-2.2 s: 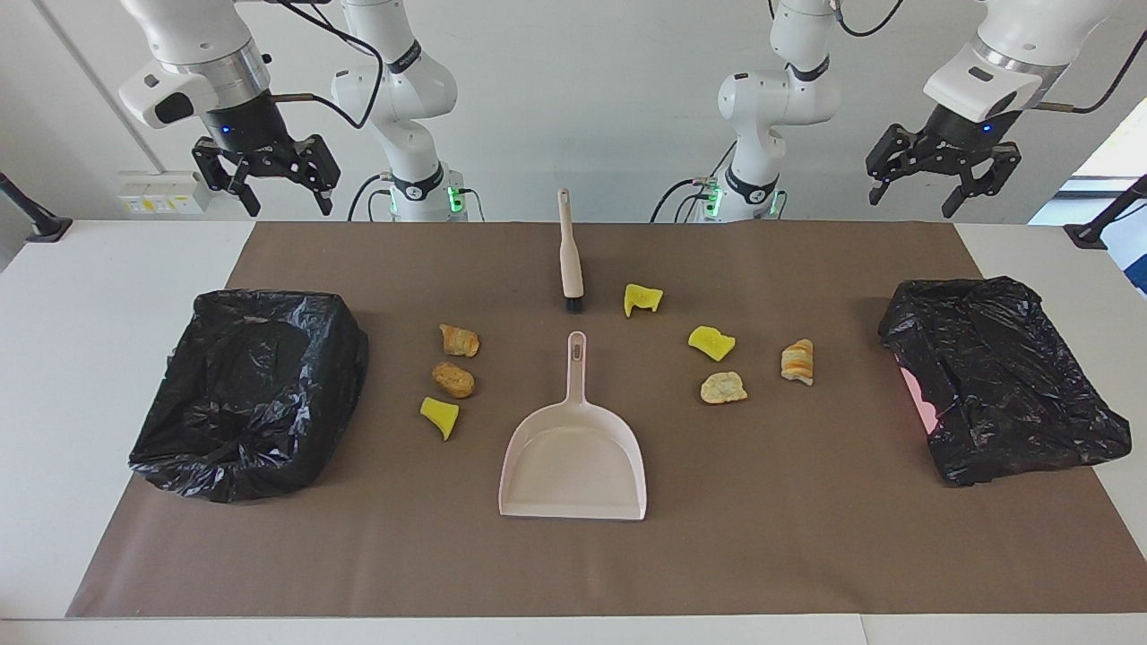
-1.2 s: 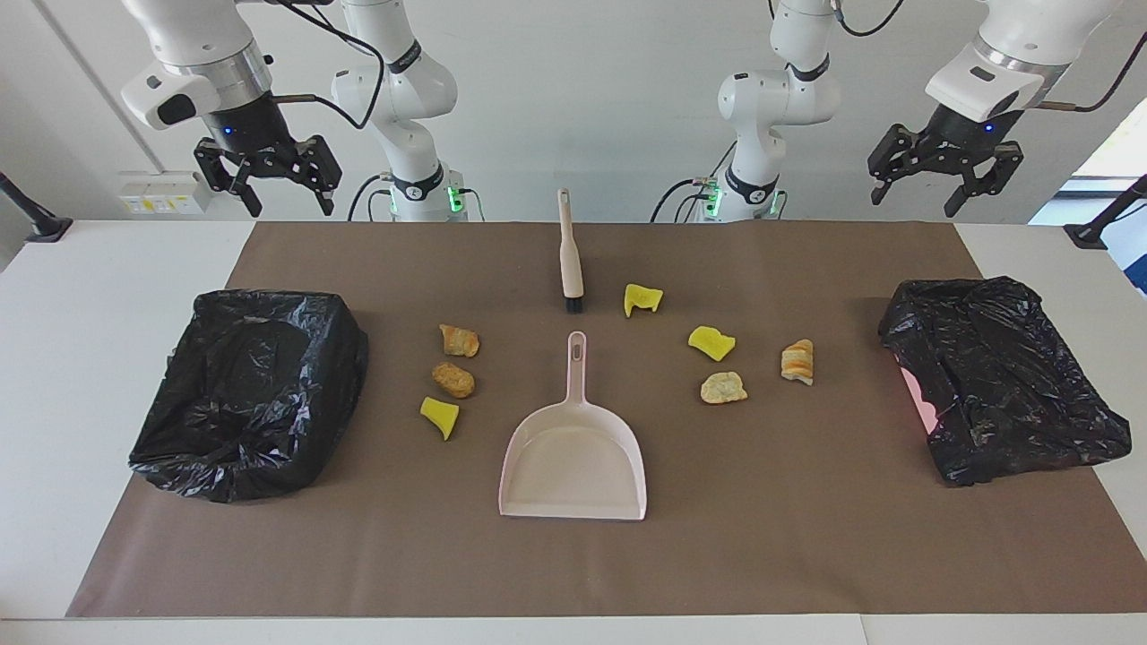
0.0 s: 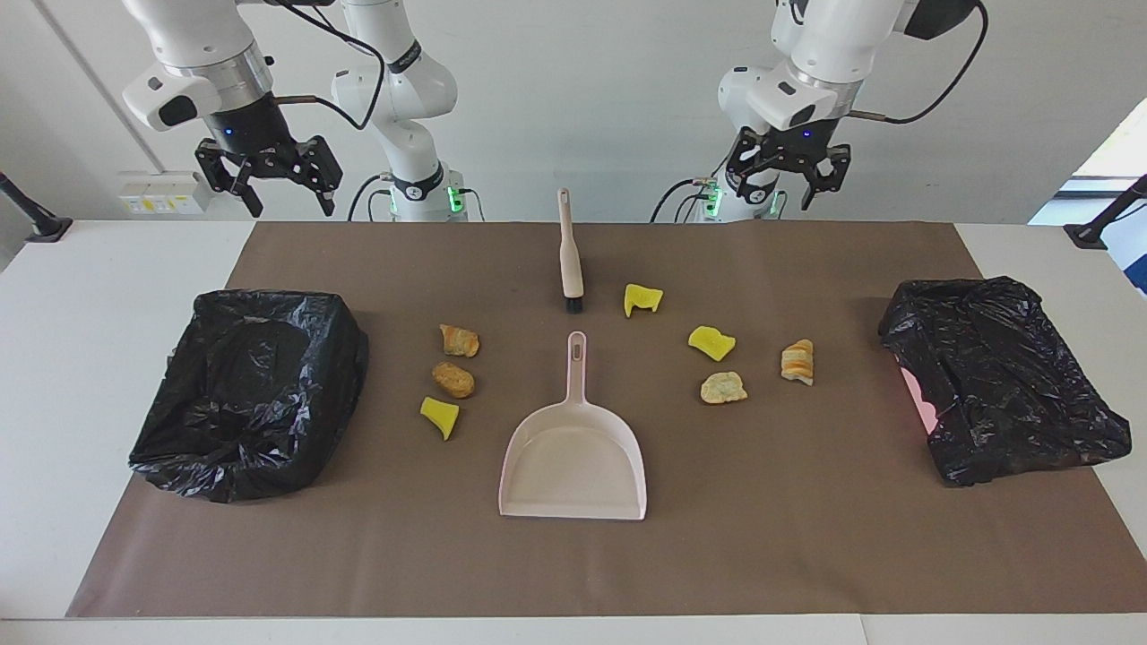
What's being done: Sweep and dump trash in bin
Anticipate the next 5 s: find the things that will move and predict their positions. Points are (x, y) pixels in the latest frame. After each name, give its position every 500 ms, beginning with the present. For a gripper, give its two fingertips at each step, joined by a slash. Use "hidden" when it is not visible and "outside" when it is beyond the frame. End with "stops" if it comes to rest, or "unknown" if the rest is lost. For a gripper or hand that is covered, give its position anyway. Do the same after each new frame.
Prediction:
beige hand brush: (570, 256) (570, 256) (570, 256) (570, 256) (570, 256) (568, 258) (584, 270) (636, 298) (700, 324) (794, 341) (852, 346)
yellow notched sponge piece: (642, 299) (642, 299) (642, 299) (642, 299) (642, 299) (642, 299) (642, 299) (667, 305) (691, 312) stops
robot's left gripper: (747, 194)/(808, 205) (641, 200)/(693, 208) (576, 196)/(621, 202) (546, 210)/(587, 216) (545, 219)/(583, 223) (556, 224)/(572, 225) (582, 232)/(593, 232) (630, 255)/(642, 255) (679, 283)/(693, 282) (772, 292)/(786, 291) (844, 303)/(857, 301)
robot's right gripper: (261, 212)/(328, 211) (262, 213)/(328, 212) (263, 213)/(329, 212) (264, 212)/(329, 211) (264, 212)/(330, 211) (264, 212)/(330, 211) (266, 213)/(332, 211) (318, 244)/(382, 242) (432, 322)/(490, 324) (525, 374)/(578, 379) (556, 371)/(606, 373)

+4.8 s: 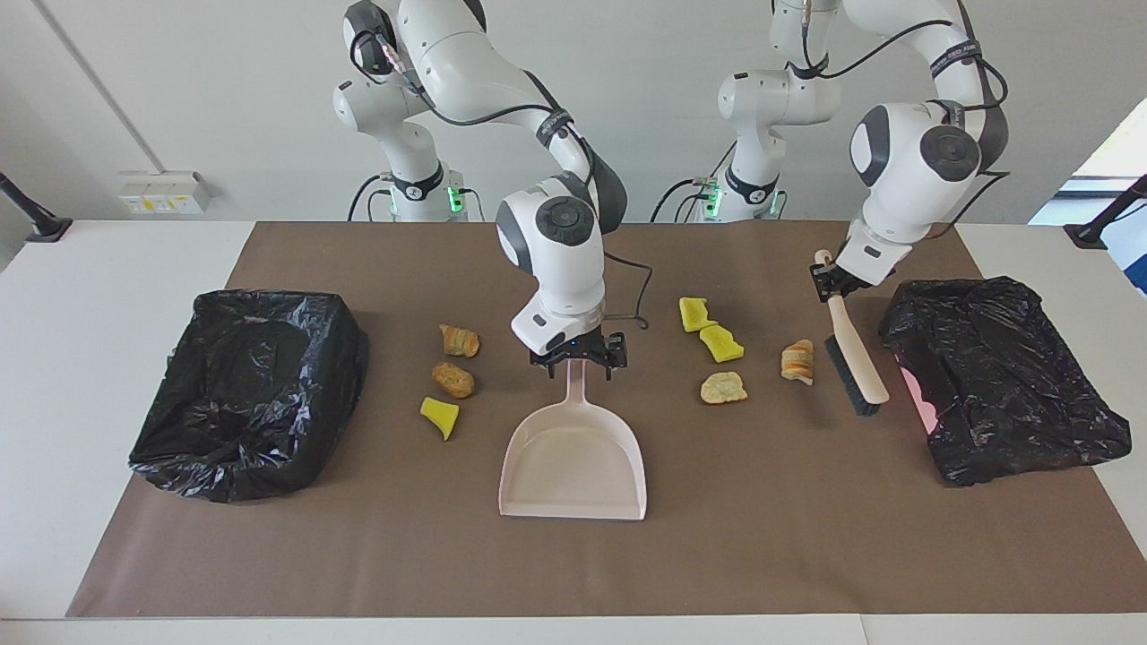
beige hand brush: (853, 348) (851, 344) (796, 341) (769, 340) (787, 353) (787, 360) (778, 361) (732, 348) (671, 327) (659, 315) (695, 321)
pale pink dustpan: (573, 455) (573, 455) (572, 457) (575, 441) (569, 375) (573, 328) (594, 316) (610, 321) stops
yellow notched sponge piece: (694, 314) (694, 314) (694, 314) (685, 306) (683, 305) (683, 305) (683, 305) (679, 302) (658, 297) (643, 298) (646, 305)
yellow sponge chunk: (720, 342) (720, 342) (720, 342) (700, 336) (695, 335) (695, 335) (695, 335) (668, 322) (625, 306) (606, 300) (603, 305)
pale bread piece: (722, 387) (722, 387) (722, 387) (722, 387) (722, 387) (722, 387) (722, 387) (691, 374) (634, 348) (601, 334) (595, 341)
striped croissant piece: (798, 362) (798, 362) (765, 360) (736, 357) (731, 357) (731, 357) (731, 357) (698, 346) (647, 328) (624, 321) (623, 330)
robot's left gripper: (825, 299)/(838, 297) (828, 302)/(841, 300) (783, 296)/(796, 296) (750, 292)/(763, 292) (778, 303)/(791, 303) (772, 314)/(785, 314) (769, 313)/(782, 314) (738, 307)/(751, 309) (667, 279)/(678, 282) (656, 266)/(668, 269) (678, 272)/(690, 272)
robot's right gripper: (554, 375)/(606, 376) (555, 373)/(600, 375) (567, 379)/(583, 380) (540, 373)/(557, 368) (503, 316)/(517, 306) (497, 298)/(503, 284) (527, 290)/(531, 277) (550, 301)/(555, 289) stops

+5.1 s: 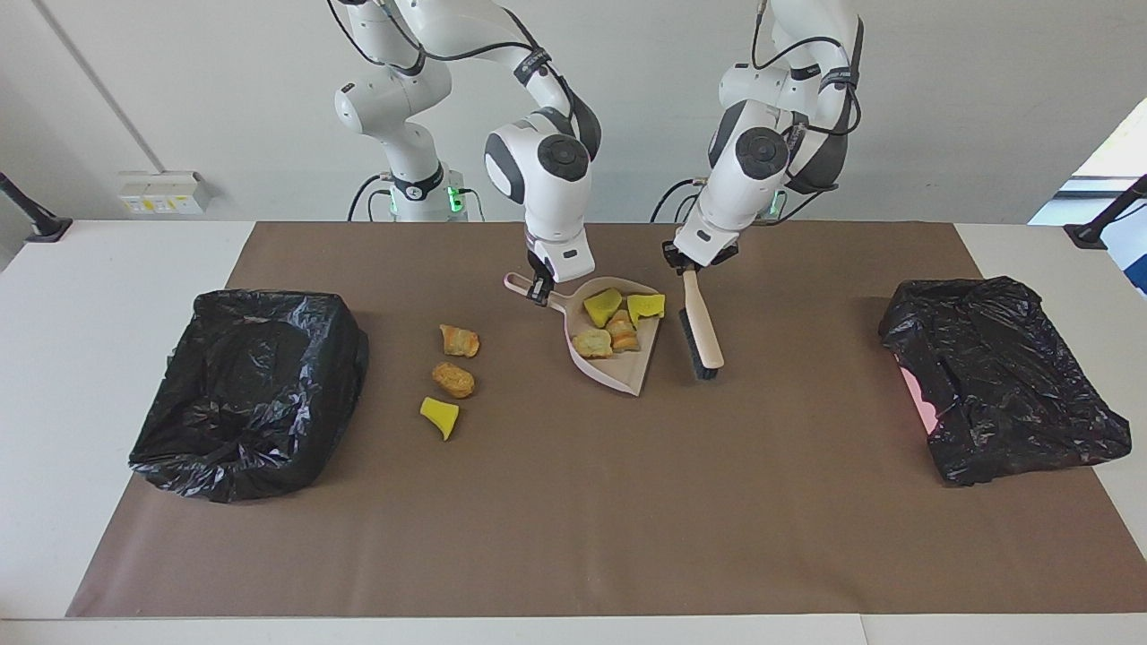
beige hand brush: (699, 322) (676, 307) (618, 256) (603, 242) stops
pale pink dustpan: (609, 330) (539, 323) (357, 315) (221, 327) (200, 336) (190, 335) (168, 327) (145, 306) (173, 309) (256, 313) (362, 350)
yellow notched sponge piece: (645, 306) (585, 296) (419, 292) (288, 306) (272, 317) (293, 326) (288, 325) (281, 328) (281, 328) hidden hidden
yellow sponge chunk: (602, 306) (538, 294) (371, 285) (236, 297) (215, 310) (223, 315) (211, 310) (207, 304) (231, 330) hidden (231, 330)
pale bread piece: (593, 342) (517, 335) (329, 330) (189, 338) (188, 355) (247, 373) (276, 400) stops
striped croissant piece: (622, 331) (556, 324) (375, 319) (241, 329) (236, 343) (271, 351) (265, 353) (260, 360) (260, 360) hidden (260, 360)
robot's left gripper: (680, 273)/(692, 272) (655, 260)/(667, 258) (600, 218)/(612, 217) (587, 207)/(598, 206) (588, 216)/(598, 215) (578, 219)/(604, 217) (608, 241)/(656, 243) (733, 240)/(794, 246) (826, 193)/(893, 199) (859, 191)/(928, 201) (861, 189)/(931, 198)
robot's right gripper: (542, 304)/(547, 292) (460, 290)/(468, 276) (276, 271)/(290, 258) (131, 277)/(148, 264) (92, 298)/(104, 283) (87, 312)/(93, 294) (58, 296)/(61, 277) (47, 275)/(48, 256) (61, 268)/(66, 250) (165, 251)/(178, 238) (297, 277)/(316, 268)

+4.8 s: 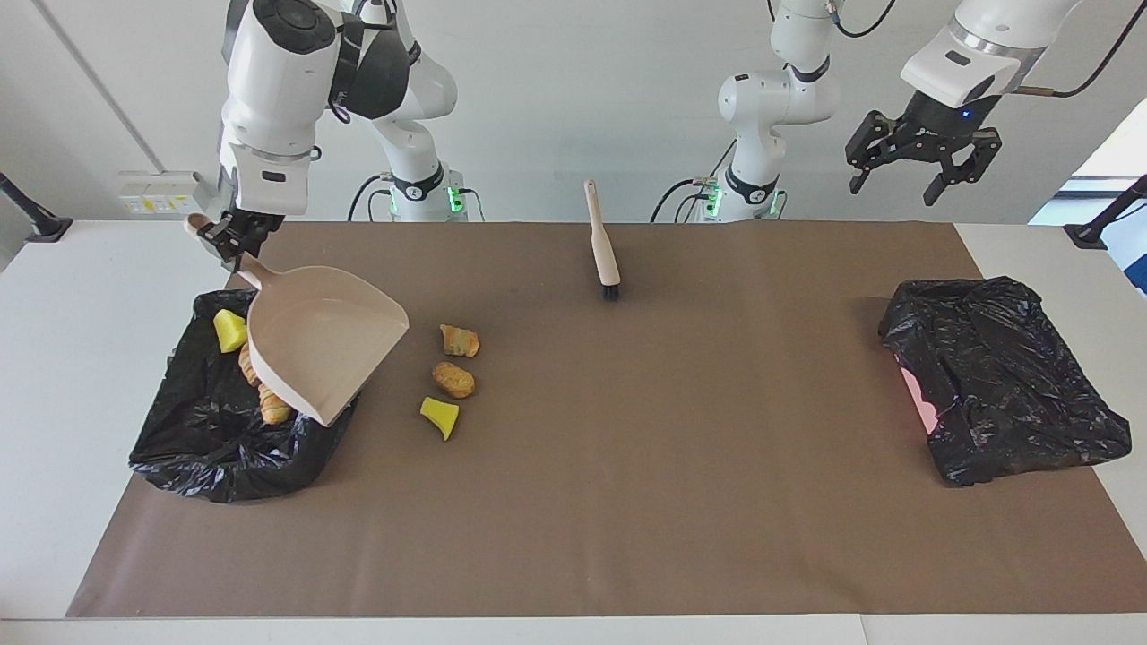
pale pink dustpan: (317, 333) (415, 370) (509, 414) (599, 438) (628, 449) stops
robot's left gripper: (860, 189)/(929, 199) (882, 183)/(952, 191) (888, 182)/(958, 189) (892, 185)/(961, 192) (902, 186)/(972, 191) (905, 186)/(974, 190) (905, 186)/(974, 190) (901, 185)/(971, 190) (822, 208)/(890, 215) (697, 288)/(755, 297) (627, 338)/(678, 343)
robot's right gripper: (233, 267)/(249, 257) (369, 293)/(388, 287) (488, 332)/(507, 330) (587, 356)/(604, 355) (616, 377)/(633, 376) (612, 378)/(629, 377) (595, 363)/(647, 359) (576, 282)/(628, 278) (575, 209)/(620, 201) stops

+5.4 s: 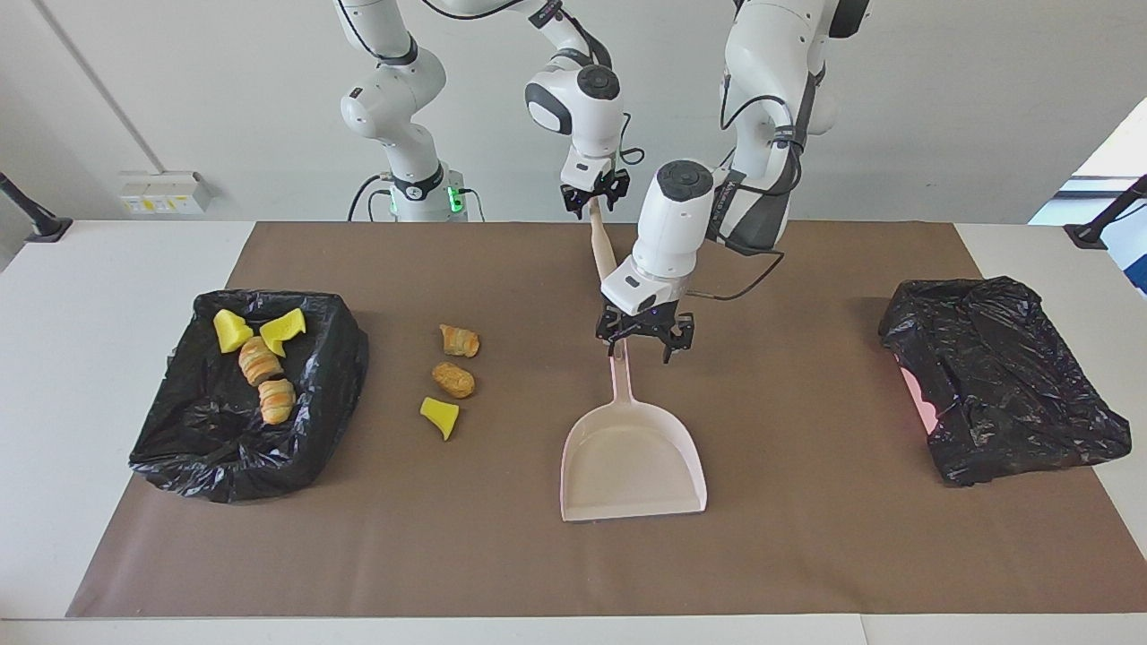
beige hand brush: (602, 245) (602, 252) (566, 266) (478, 297) (399, 347) (416, 370) (469, 359) (522, 344) (541, 334) (465, 334) (438, 324)
pale pink dustpan: (631, 457) (631, 457) (628, 460) (621, 467) (616, 446) (603, 400) (597, 372) stops
brown oval nugget: (453, 380) (453, 380) (453, 380) (453, 380) (453, 380) (460, 378) (491, 372) (554, 364) (609, 361) stops
yellow sponge wedge: (439, 417) (439, 417) (439, 417) (439, 417) (439, 417) (448, 417) (486, 417) (522, 413) (534, 412) stops
robot's left gripper: (613, 354)/(664, 361) (600, 362)/(649, 369) (614, 375)/(633, 377) (628, 385)/(646, 388) (655, 371)/(670, 380) (671, 351)/(680, 364) (670, 336)/(676, 350) stops
robot's right gripper: (581, 217)/(610, 208) (591, 220)/(601, 217) (556, 224)/(568, 223) (480, 251)/(493, 251) (389, 297)/(404, 297) (411, 322)/(425, 321) (463, 311)/(476, 310) (518, 297)/(531, 295) (554, 285)/(567, 282) (460, 286)/(473, 287) (428, 257)/(440, 260)

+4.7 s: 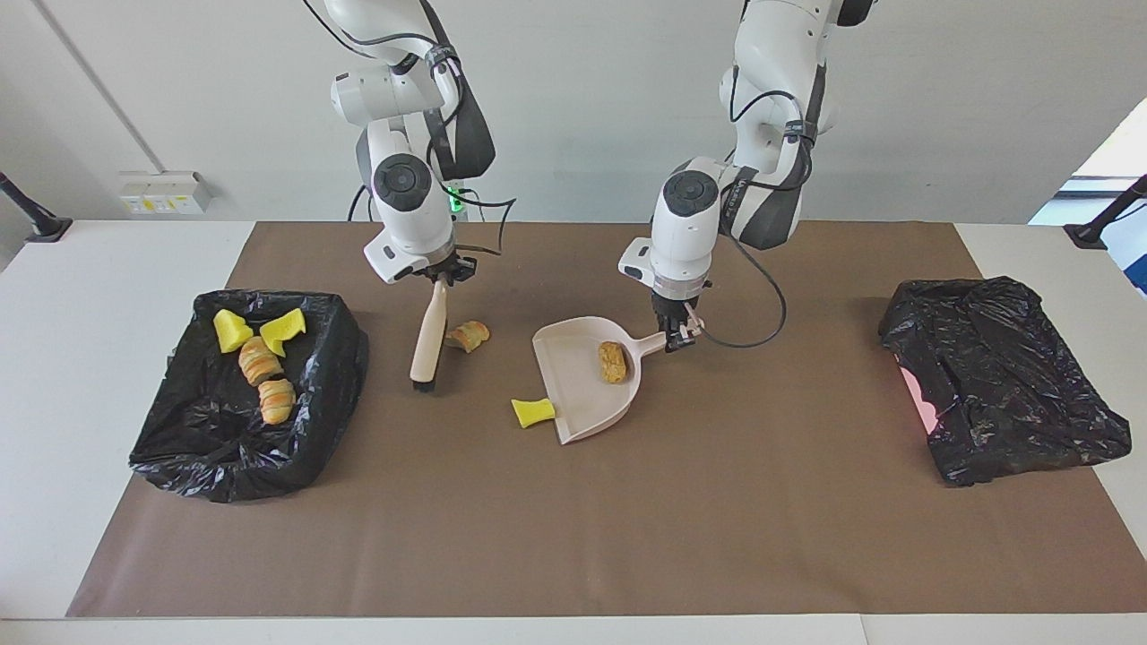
beige hand brush: (430, 331) (443, 319) (474, 322) (538, 319) (544, 321) (494, 346) (484, 381) (524, 371) (548, 342) (501, 302) (522, 281)
pale pink dustpan: (593, 373) (593, 373) (593, 373) (594, 373) (596, 374) (598, 377) (600, 378) (601, 377) (608, 378) (638, 387) (745, 378)
golden pastry piece: (466, 335) (472, 335) (497, 338) (537, 337) (558, 340) (562, 345) (563, 346) (564, 345) (581, 342) (609, 349) (712, 339)
brown oval nugget: (613, 362) (614, 362) (615, 362) (615, 362) (616, 363) (617, 365) (618, 366) (619, 364) (626, 365) (656, 373) (765, 367)
yellow sponge wedge: (534, 412) (534, 412) (534, 412) (534, 412) (534, 412) (534, 412) (534, 412) (563, 391) (610, 390) (638, 398) (746, 392)
robot's left gripper: (665, 338)/(671, 351) (665, 338)/(671, 351) (665, 338)/(672, 351) (667, 338)/(673, 351) (667, 338)/(673, 351) (666, 338)/(674, 351) (667, 337)/(675, 350) (669, 336)/(676, 348) (670, 335)/(678, 348) (696, 343)/(704, 357) (817, 343)/(827, 357)
robot's right gripper: (438, 280)/(451, 282) (431, 256)/(444, 259) (480, 278)/(493, 279) (547, 281)/(559, 280) (561, 261)/(574, 260) (476, 297)/(490, 294) (438, 343)/(452, 339) (497, 325)/(509, 320) (523, 296)/(535, 291) (479, 249)/(494, 247) (515, 232)/(528, 231)

